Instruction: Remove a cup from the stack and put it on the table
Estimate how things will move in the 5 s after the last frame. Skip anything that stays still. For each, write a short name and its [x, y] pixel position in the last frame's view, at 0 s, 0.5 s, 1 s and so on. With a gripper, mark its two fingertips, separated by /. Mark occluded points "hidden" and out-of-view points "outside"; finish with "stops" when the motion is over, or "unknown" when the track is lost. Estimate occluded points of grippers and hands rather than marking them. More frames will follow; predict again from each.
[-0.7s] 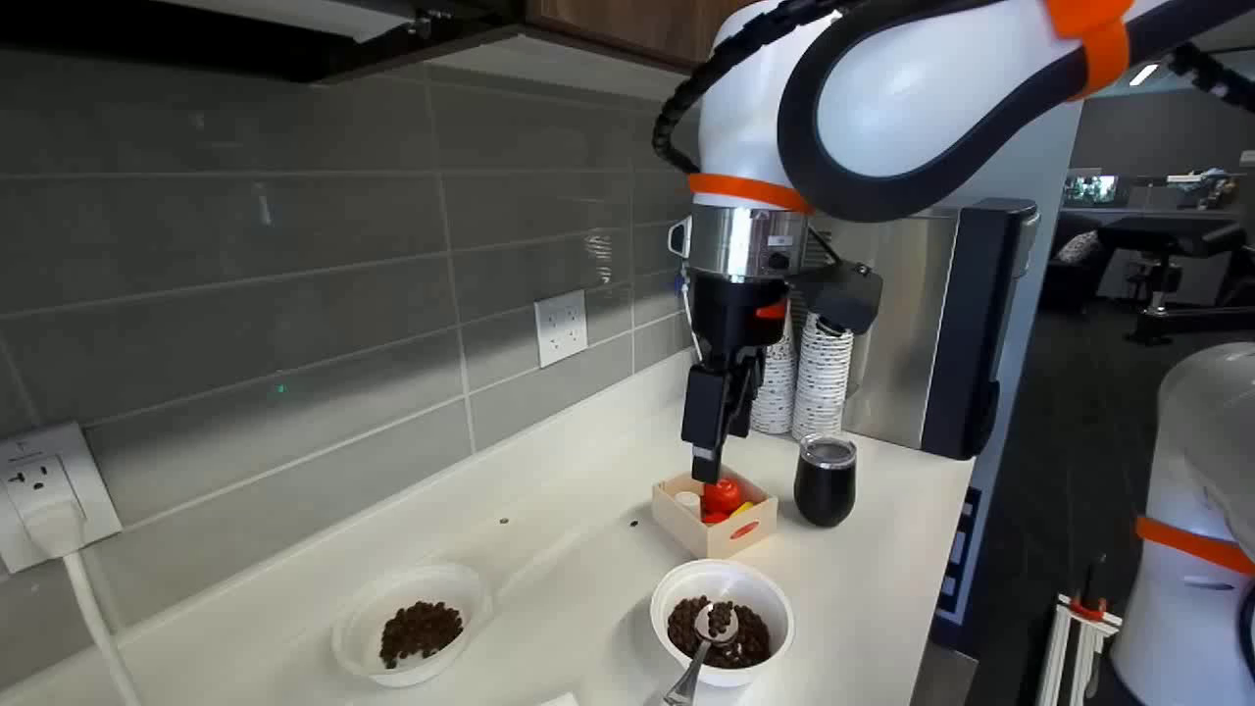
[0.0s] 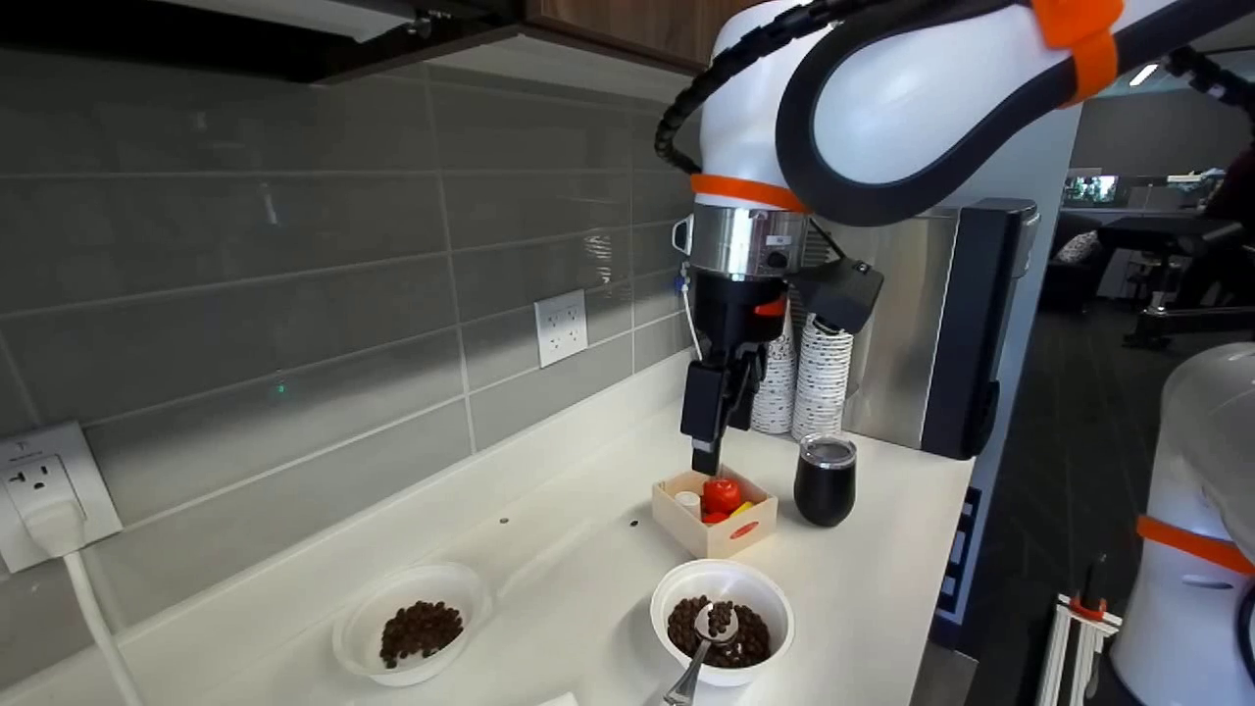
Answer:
short stack of patterned paper cups: [831, 314] [831, 314] [831, 314] [831, 314] [831, 314] [831, 314] [831, 314] [830, 311] [826, 296] [825, 275] [827, 249]
gripper: [736, 427]/[706, 468] [769, 367]/[725, 390] [808, 309]/[760, 318] [811, 269]/[762, 272] [830, 261]/[780, 263] [854, 262]/[803, 264] [863, 275]/[812, 276] [853, 285]/[817, 285] [852, 277]/[816, 276] [852, 249]/[816, 248] [853, 239]/[816, 239]

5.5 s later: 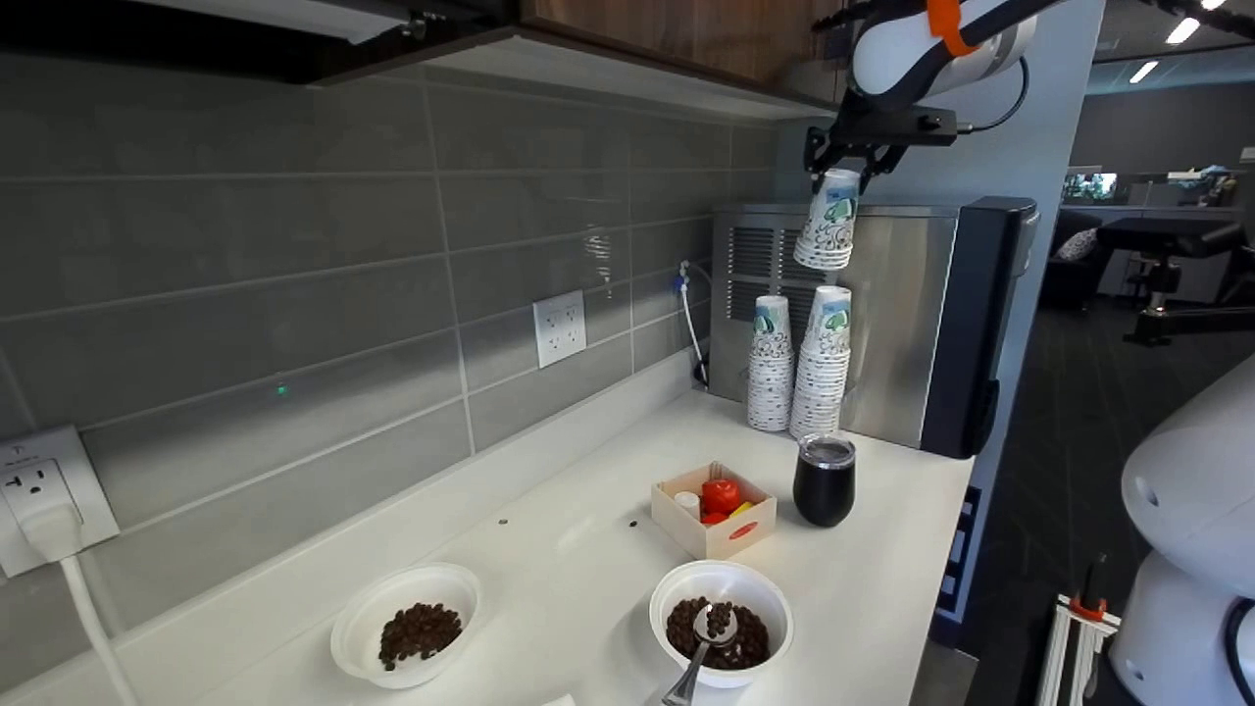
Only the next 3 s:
short stack of patterned paper cups: [829, 222] [809, 255] [783, 303] [760, 356] [747, 394] [744, 421] [745, 437]
gripper: [859, 191]/[820, 191] [844, 208]/[804, 210] [809, 274]/[771, 275] [784, 335]/[748, 333] [765, 370]/[730, 370] [768, 394]/[732, 396] [775, 389]/[725, 390]

